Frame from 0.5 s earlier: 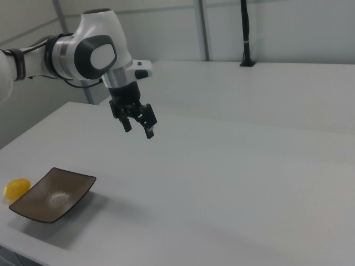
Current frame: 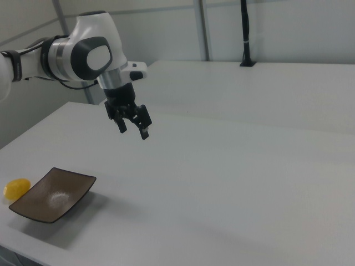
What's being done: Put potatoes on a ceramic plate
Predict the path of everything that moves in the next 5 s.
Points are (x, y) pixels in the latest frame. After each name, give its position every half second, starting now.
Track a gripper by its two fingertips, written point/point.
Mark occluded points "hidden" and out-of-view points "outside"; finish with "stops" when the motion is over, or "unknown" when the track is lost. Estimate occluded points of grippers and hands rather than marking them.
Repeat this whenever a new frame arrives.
gripper: (146, 139)/(126, 133) (141, 137)/(122, 131) (107, 133)/(87, 127) (73, 134)/(54, 128) (53, 141)/(38, 132) (34, 155)/(23, 143) (24, 167)/(15, 154) (17, 174)/(9, 160) (16, 186)/(7, 173) (21, 191)/(13, 179) (22, 190)/(16, 182)

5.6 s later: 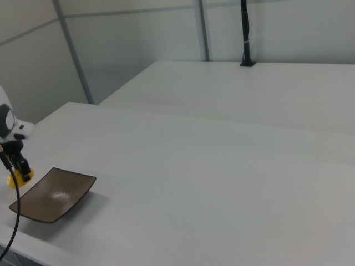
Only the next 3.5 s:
yellow potato: (21, 178) (29, 186) (37, 195) (45, 203) stops
gripper: (26, 180)/(19, 172) (43, 165)/(32, 160) (63, 168)/(51, 163) (70, 169)/(55, 162) (70, 162)/(50, 159) (93, 148)/(69, 146) (125, 141)/(101, 137) (137, 142)/(115, 137)

